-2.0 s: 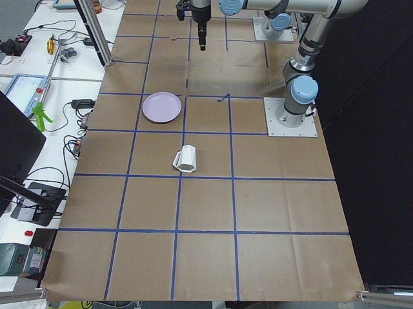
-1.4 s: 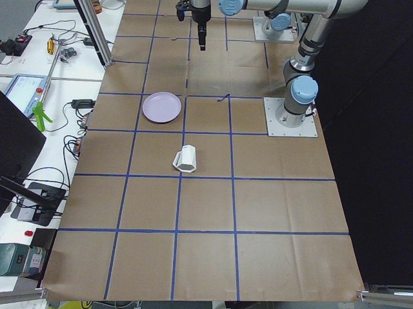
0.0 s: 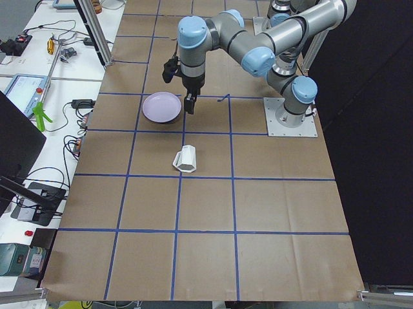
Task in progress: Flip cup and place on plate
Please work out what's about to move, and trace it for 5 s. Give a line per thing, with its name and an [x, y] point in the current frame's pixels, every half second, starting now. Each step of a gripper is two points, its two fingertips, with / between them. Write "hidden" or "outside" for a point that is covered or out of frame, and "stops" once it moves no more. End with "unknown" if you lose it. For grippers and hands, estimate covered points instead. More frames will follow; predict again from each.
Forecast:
robot's left gripper: [191, 114]/[197, 96] [190, 155]/[198, 135] [181, 170]/[188, 149] [180, 170]/[184, 150] [184, 173]/[186, 155] [187, 165]/[187, 149] [185, 164]/[184, 149] [185, 166]/[184, 152] [185, 161]/[185, 154] [185, 159]/[186, 155] [187, 158]/[187, 156]

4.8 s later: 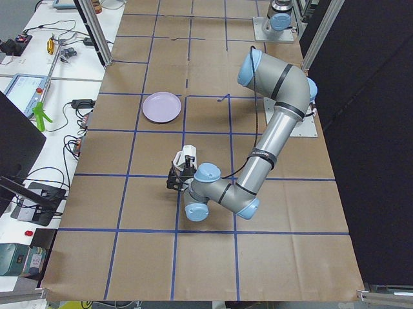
white faceted cup: [186, 158] [187, 151] [188, 140] [189, 120] [173, 106] [159, 92] [156, 84] [156, 91] [157, 99] stops
robot's left gripper: [187, 158]/[187, 156] [187, 154]/[187, 153] [189, 138]/[190, 136] [182, 123]/[183, 121] [168, 99]/[169, 97] [162, 84]/[162, 82] [157, 77]/[157, 75] [155, 88]/[155, 87] [159, 94]/[160, 93] [160, 95]/[161, 93] [158, 94]/[161, 88]

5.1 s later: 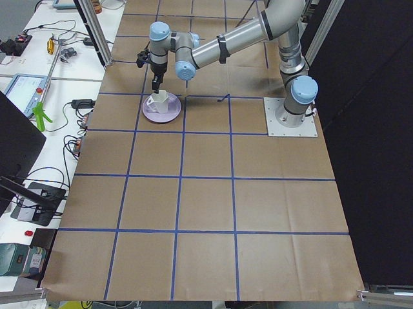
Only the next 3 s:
robot's left gripper: [157, 93]/[160, 84] [157, 82]/[161, 70] [173, 69]/[176, 56] [185, 54]/[187, 42] [193, 47]/[195, 35] [193, 50]/[195, 37] [192, 51]/[194, 39]

